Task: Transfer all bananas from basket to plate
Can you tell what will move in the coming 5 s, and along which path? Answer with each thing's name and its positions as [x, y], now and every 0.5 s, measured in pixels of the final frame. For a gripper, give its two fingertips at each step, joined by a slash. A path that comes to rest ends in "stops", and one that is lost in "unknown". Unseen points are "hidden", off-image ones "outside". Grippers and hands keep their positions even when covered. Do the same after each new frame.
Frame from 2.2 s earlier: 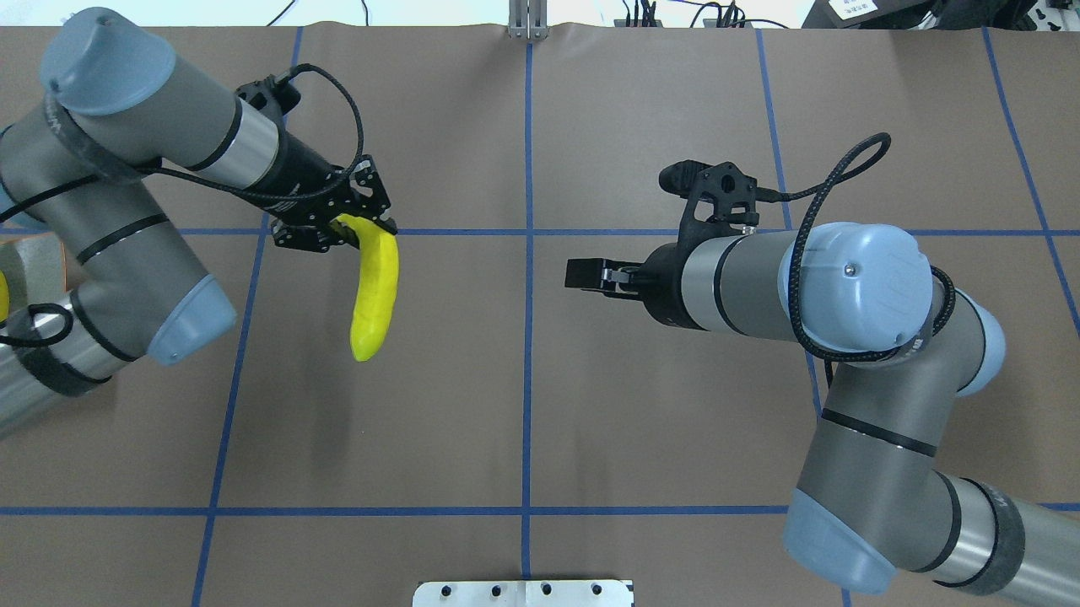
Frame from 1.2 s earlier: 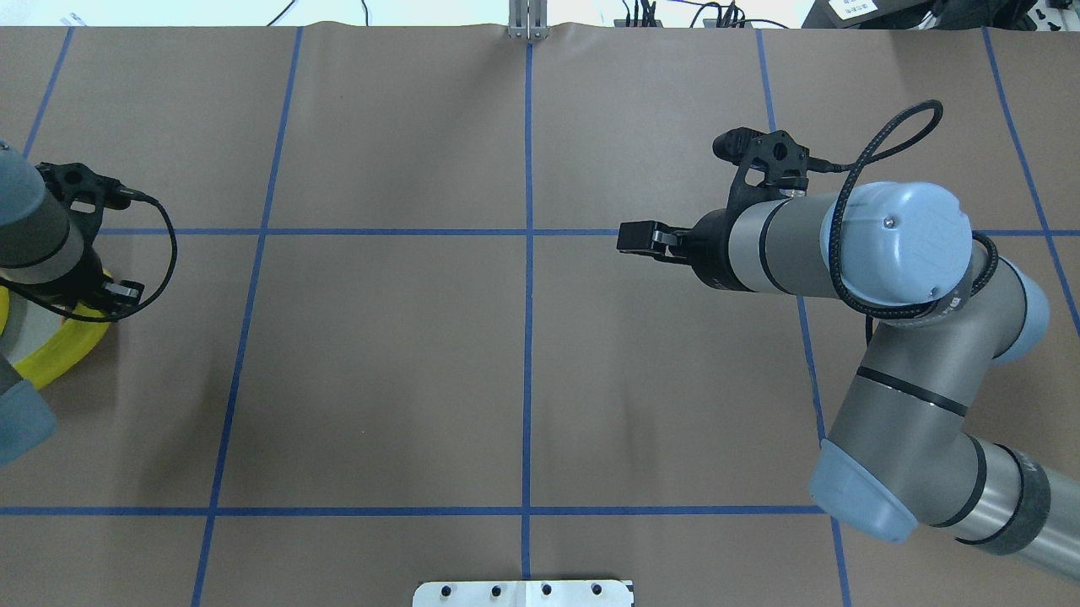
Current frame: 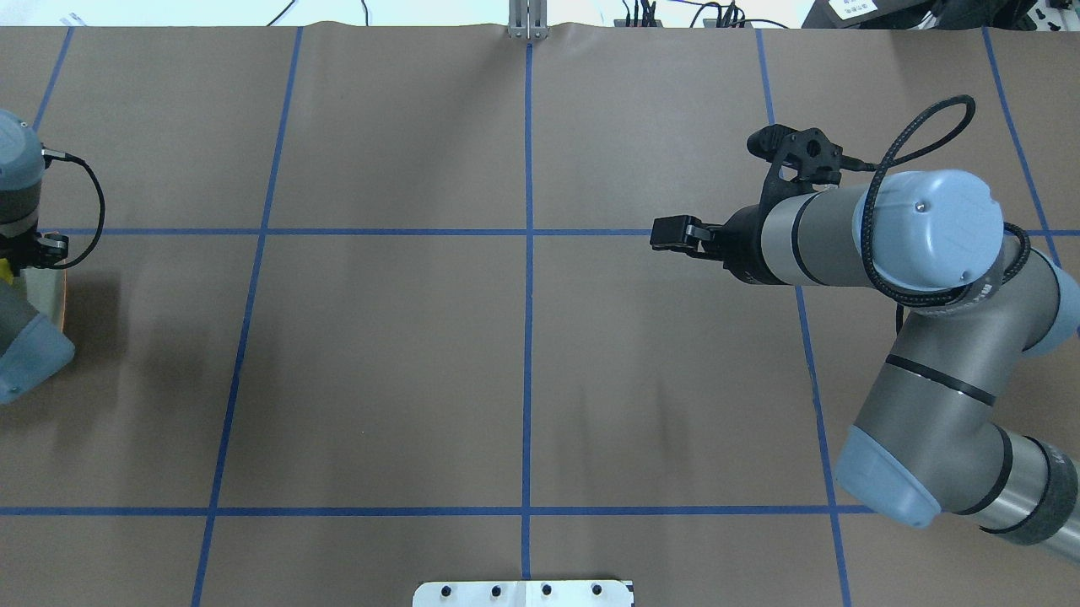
robot's left gripper: outside/[12, 271] outside/[9, 265] outside/[10, 264] outside/[46, 255] [16, 246]/[100, 247] [108, 253]/[182, 251] [134, 265]/[205, 264] [144, 272]/[214, 272] [156, 281]/[226, 280] [167, 289]/[236, 287] [167, 289]/[236, 288]
robot's right gripper: [660, 244]/[724, 260] [663, 246]/[728, 262] [668, 248]/[732, 265] [671, 249]/[735, 266] [720, 255]/[782, 271] [901, 246]/[967, 256] outside outside outside outside outside

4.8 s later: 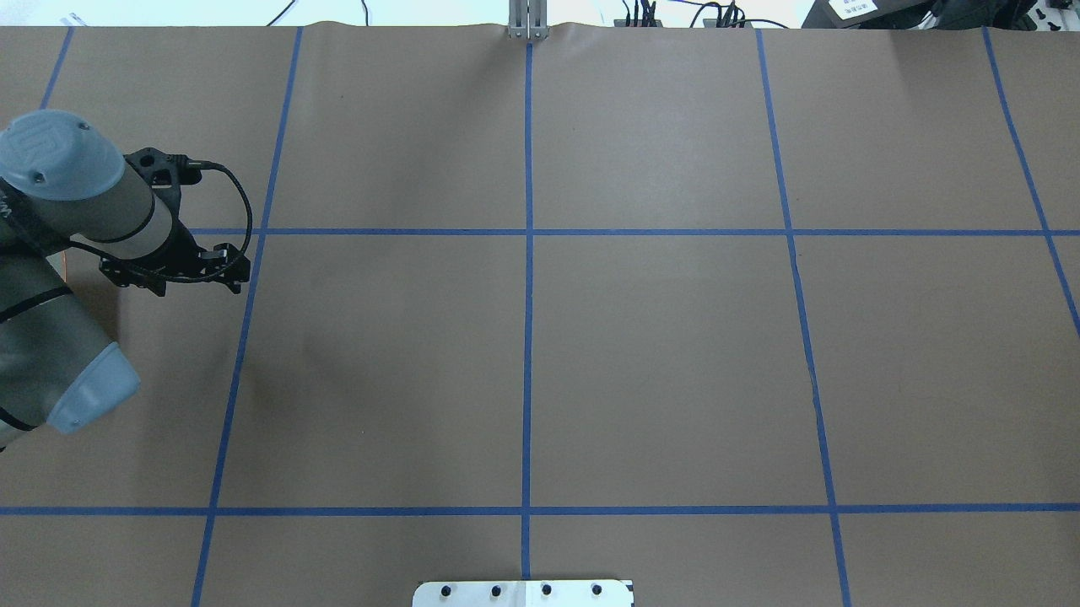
yellow banana: hidden hidden hidden hidden hidden hidden hidden [1033, 177] [956, 192] [828, 217] [700, 241]
robot's left gripper: [168, 289]/[236, 287] [166, 289]/[235, 287] [165, 289]/[234, 287] [160, 288]/[229, 287] [162, 287]/[231, 285] [173, 282]/[242, 278] [231, 270]/[295, 267] [332, 268]/[390, 266] [435, 285]/[494, 274] [505, 273]/[566, 259] [542, 279]/[602, 268]
robot's right gripper: outside outside outside outside outside outside outside outside [910, 141]/[932, 146] [750, 169]/[775, 174] [664, 211]/[688, 217]

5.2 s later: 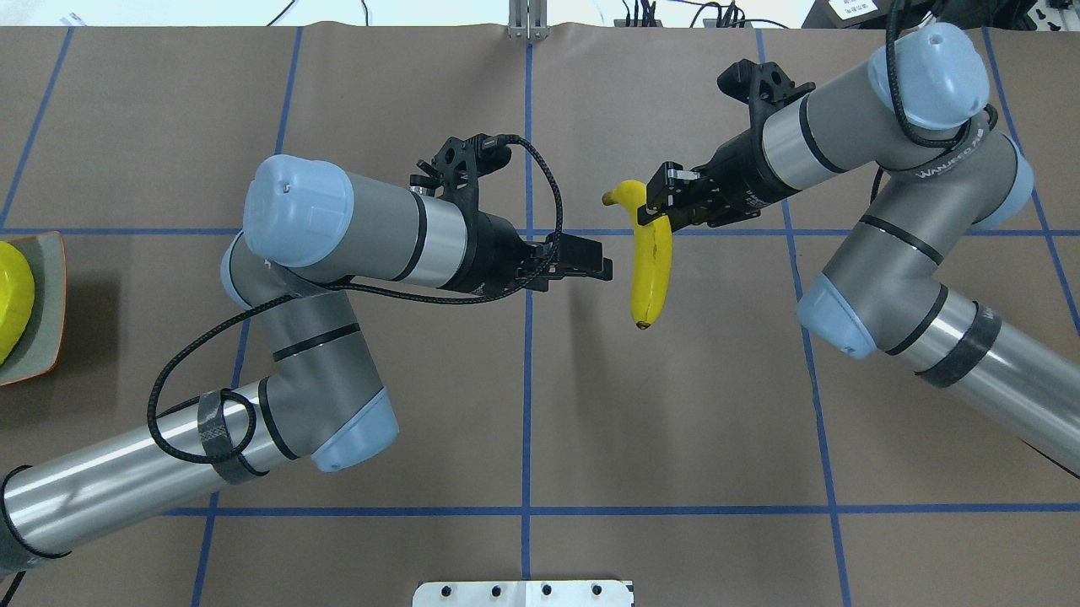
yellow banana: [648, 251] [616, 262] [599, 268] [571, 266] [529, 259] [486, 253] [389, 251] [242, 254] [113, 270] [39, 290] [20, 300]
robot's left gripper: [548, 280]/[606, 270] [555, 290]/[611, 282] [574, 294]/[628, 287] [590, 294]/[624, 289] [595, 293]/[619, 289] [538, 292]/[561, 288] [392, 269]/[415, 264] [249, 270]/[276, 273] [89, 289]/[122, 299] [8, 297]/[41, 311] outside/[23, 322]
robot's right gripper: [646, 220]/[670, 226] [617, 232]/[640, 241] [595, 235]/[619, 243] [593, 237]/[617, 246] [584, 226]/[623, 241] [635, 186]/[687, 213] [706, 176]/[756, 203] [738, 191]/[788, 214] [747, 198]/[797, 220] stops

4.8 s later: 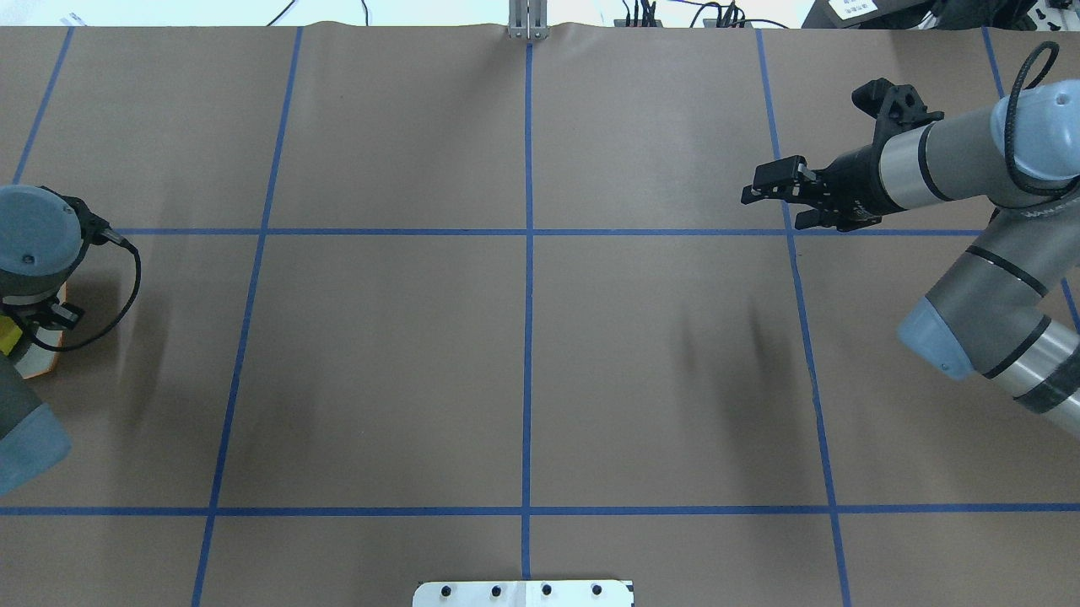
robot's left gripper: outside/[26, 317] outside/[22, 329] outside/[18, 334] outside/[39, 337] [69, 278]/[126, 310] [164, 268]/[227, 293] [180, 267]/[244, 289] [182, 267]/[247, 289] [192, 267]/[255, 287] stops
robot's right gripper: [747, 200]/[798, 223] [747, 200]/[798, 223] [746, 199]/[796, 222] [744, 197]/[794, 220] [756, 182]/[806, 207] [873, 161]/[925, 181] [1077, 208]/outside outside outside outside outside

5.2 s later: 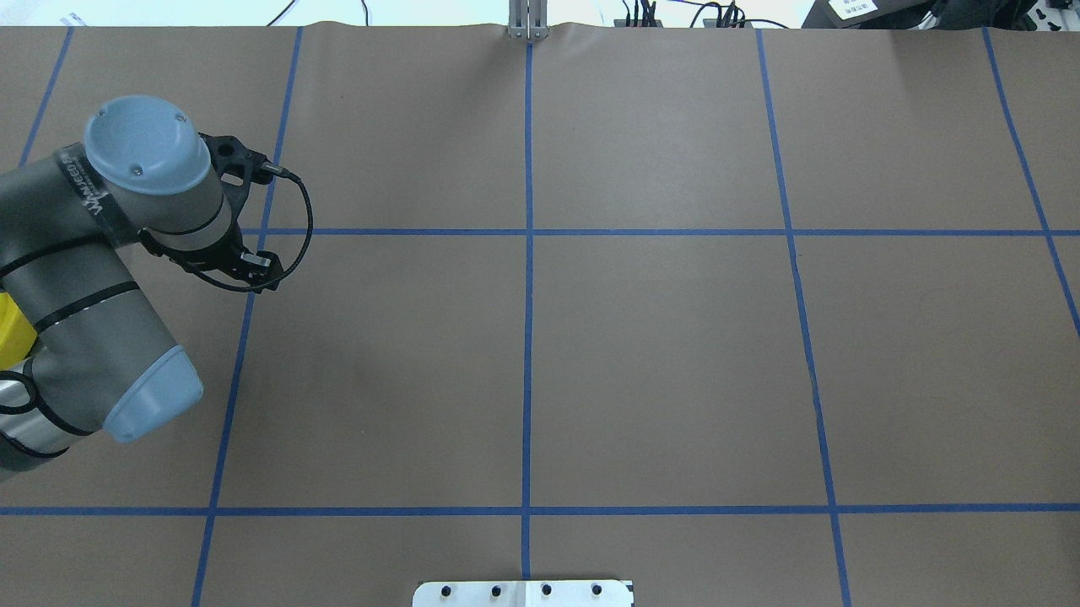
yellow banana: hidden hidden hidden hidden hidden [1070, 170] [967, 180] [836, 192] [727, 208] [658, 232] [611, 253]
robot's left gripper: [196, 266]/[259, 286] [196, 266]/[259, 286] [197, 267]/[260, 286] [200, 267]/[264, 285] [247, 265]/[307, 275] [293, 247]/[353, 256] [344, 246]/[407, 256] [399, 256]/[460, 263] [438, 261]/[497, 267] [498, 293]/[558, 299] [523, 301]/[584, 308]
robot's right gripper: outside outside outside outside outside outside [935, 143]/[957, 157] [815, 152]/[837, 166] [722, 185]/[743, 201] [653, 204]/[675, 218] [598, 230]/[620, 242]

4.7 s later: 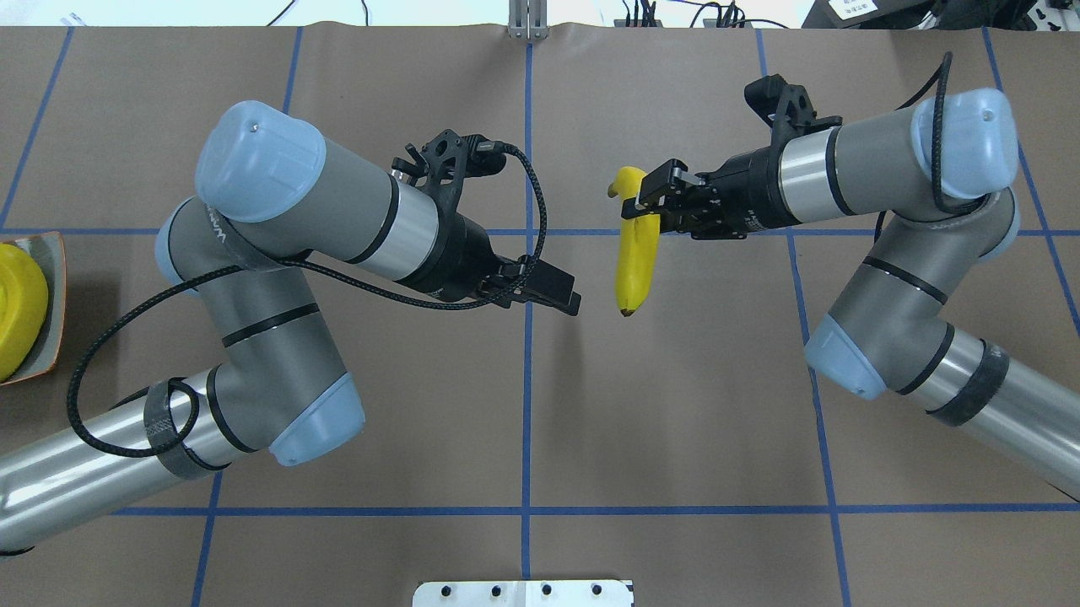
yellow banana: [636, 239] [604, 256] [596, 257] [585, 269] [579, 275] [579, 275] [579, 277] [577, 282] [512, 256] [387, 220] [243, 193]
robot's left gripper: [511, 298]/[571, 304] [526, 302]/[587, 309] [531, 303]/[592, 309] [534, 303]/[595, 309] [545, 314]/[602, 320] [553, 317]/[604, 323] [569, 322]/[599, 325] [575, 332]/[599, 334] [534, 310]/[558, 309] [381, 244]/[401, 240] [245, 241]/[264, 241]
robot's right gripper: [630, 213]/[652, 226] [593, 232]/[615, 244] [586, 231]/[607, 244] [574, 243]/[593, 258] [568, 246]/[587, 261] [567, 246]/[586, 261] [566, 246]/[584, 262] [570, 238]/[597, 263] [643, 215]/[671, 255] [749, 186]/[773, 228] [804, 195]/[829, 229]

